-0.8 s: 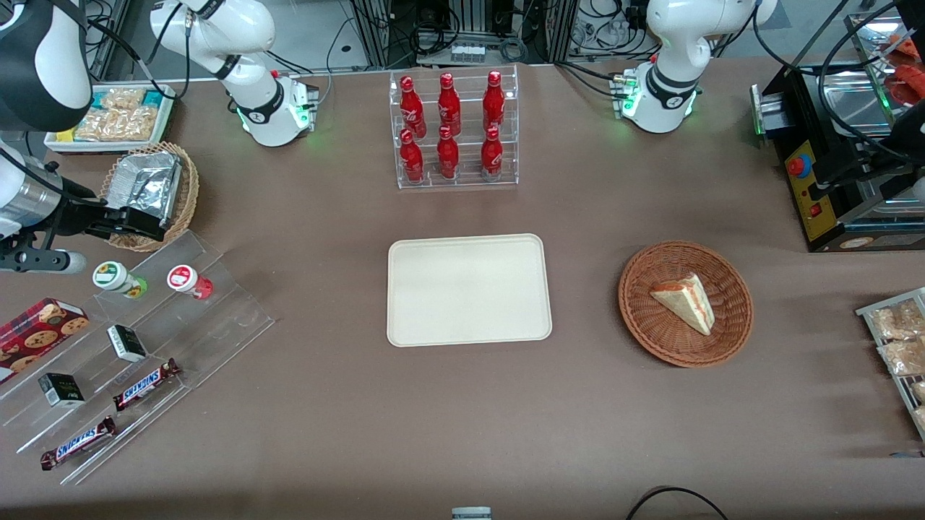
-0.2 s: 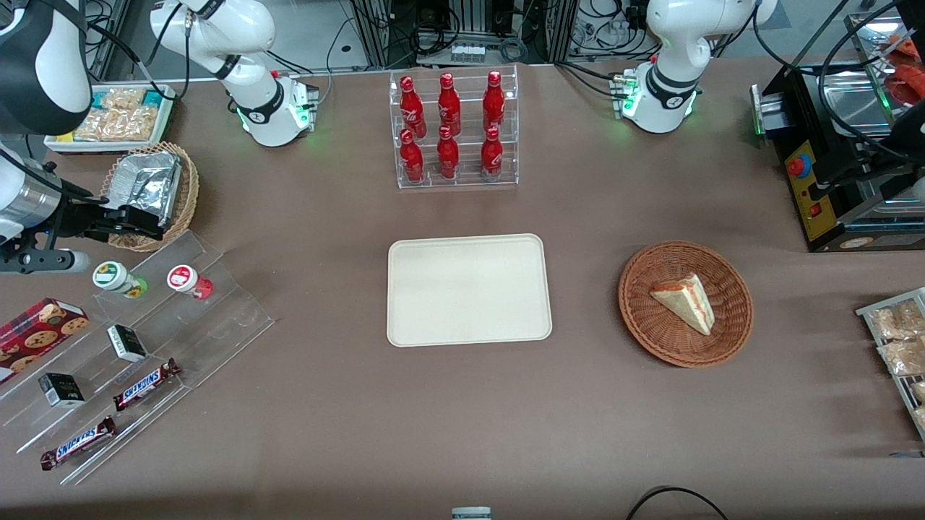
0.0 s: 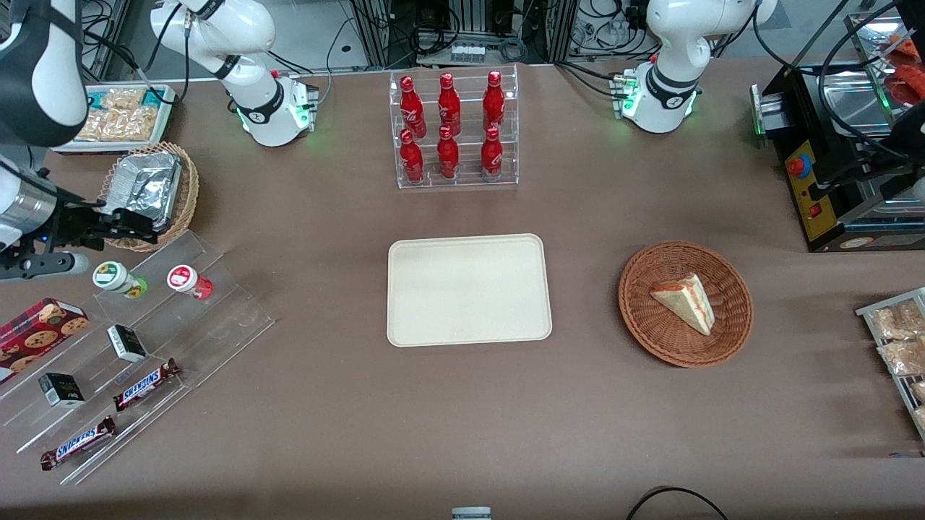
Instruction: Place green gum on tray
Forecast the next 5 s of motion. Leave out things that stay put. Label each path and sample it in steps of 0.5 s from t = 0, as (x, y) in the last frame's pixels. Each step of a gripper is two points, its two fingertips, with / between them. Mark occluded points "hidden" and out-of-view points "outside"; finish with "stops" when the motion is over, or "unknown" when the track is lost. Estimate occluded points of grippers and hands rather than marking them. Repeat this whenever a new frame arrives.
green gum container with white lid: (118, 279) (118, 279) (118, 279) (118, 279) (118, 279) (118, 279) (123, 280) (184, 278) (264, 275) (341, 276) hidden
gripper: (105, 245)/(154, 239) (74, 270)/(121, 250) (71, 281)/(113, 254) (79, 285)/(119, 258) (94, 286)/(132, 261) (105, 284)/(129, 268) (100, 285)/(124, 267) (161, 281)/(186, 266) (247, 273)/(273, 264) (329, 271)/(354, 267) (397, 274)/(422, 274)

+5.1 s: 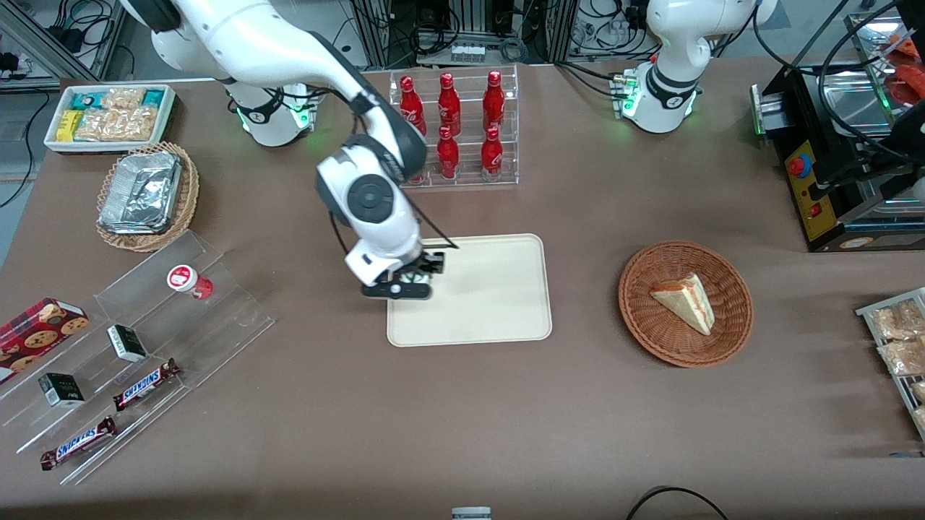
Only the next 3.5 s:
gripper: (406, 274)/(431, 275) (442, 281)/(465, 283) (445, 285)/(468, 287) (437, 289)/(475, 290) (436, 291)/(475, 291) (417, 280)/(458, 277) (380, 272)/(425, 269) (307, 284)/(354, 285)

